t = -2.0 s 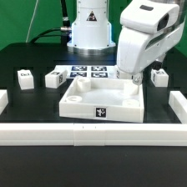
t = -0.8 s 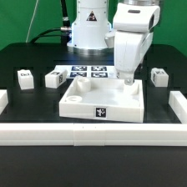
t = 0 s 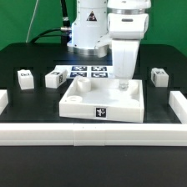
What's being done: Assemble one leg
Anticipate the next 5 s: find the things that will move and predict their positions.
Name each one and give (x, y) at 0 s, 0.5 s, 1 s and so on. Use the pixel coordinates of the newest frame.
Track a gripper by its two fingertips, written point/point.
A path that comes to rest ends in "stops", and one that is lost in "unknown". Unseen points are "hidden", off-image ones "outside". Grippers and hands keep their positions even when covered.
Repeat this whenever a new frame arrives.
white square tabletop: (105, 98) (105, 98) (103, 100) (102, 102) (102, 103) (118, 106) (128, 108) (136, 110) (141, 110) stops
gripper: (123, 89)/(124, 78) (114, 91)/(116, 80) (114, 91)/(115, 84) (114, 88)/(114, 87) (114, 88)/(114, 87) (121, 91)/(120, 90) (124, 92)/(124, 91) (136, 94)/(136, 93) (140, 95)/(139, 94) (141, 99)/(137, 90) (141, 101)/(137, 89)

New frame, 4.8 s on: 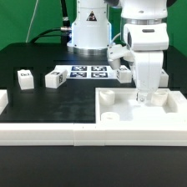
gripper: (141, 101)/(137, 89) (141, 94)/(139, 83) (145, 79)/(149, 70) (141, 79)/(152, 71) (143, 76)/(167, 73) (148, 74)/(175, 72) (148, 71)/(173, 70) (147, 71)/(172, 70) (146, 77)/(170, 77) (152, 77)/(166, 77) (154, 77)/(164, 77)

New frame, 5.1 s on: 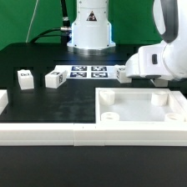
white table leg with tags: (160, 77) (162, 61) (165, 57) (165, 61) (165, 63) (170, 63) (175, 61) (175, 66) (173, 72) (173, 78) (179, 85)
gripper: (154, 77)/(164, 77) (155, 61)/(166, 61) (159, 56)/(171, 56) (157, 61)/(170, 60) (158, 60)/(171, 58) (161, 60)/(174, 58) (168, 56)/(182, 55) (171, 60)/(185, 58) (163, 70)/(177, 69) (163, 72)/(177, 70) (169, 81)/(184, 79)

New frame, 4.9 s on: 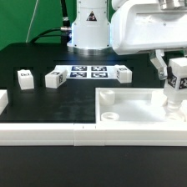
white table leg with tags: (178, 84) (180, 89) (182, 93) (182, 92) (180, 92) (178, 95) (178, 98) stops
gripper: (169, 78)/(184, 76) (169, 86)/(184, 85) (174, 86)/outside (174, 85)/outside (172, 85)/(185, 83) (169, 88)/(183, 87) (170, 94)/(184, 92) (161, 95)/outside (160, 94)/outside (163, 81)/outside (166, 87)/outside

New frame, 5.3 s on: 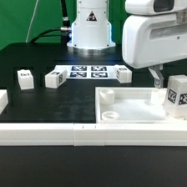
white table leg with tags: (178, 99) (180, 98) (180, 98) (180, 98) (179, 99) (178, 99) (177, 99) (177, 99) (176, 99) stops
gripper: (165, 87)/outside (168, 88)/outside (174, 86)/outside (172, 85)/outside (173, 84)/outside (175, 83)/outside (164, 84)/outside (165, 88)/outside (157, 94)/outside (166, 92)/(180, 89) (167, 92)/(185, 91)

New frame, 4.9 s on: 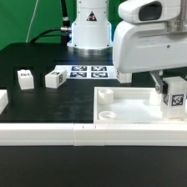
gripper: (166, 92)/(183, 90) (170, 90)/(185, 93) (174, 89)/(184, 95) (175, 89)/(184, 95) (166, 88)/outside (162, 91)/outside (161, 93)/outside (169, 93)/outside (169, 92)/(185, 94) (171, 92)/(185, 96) (176, 91)/(185, 97)

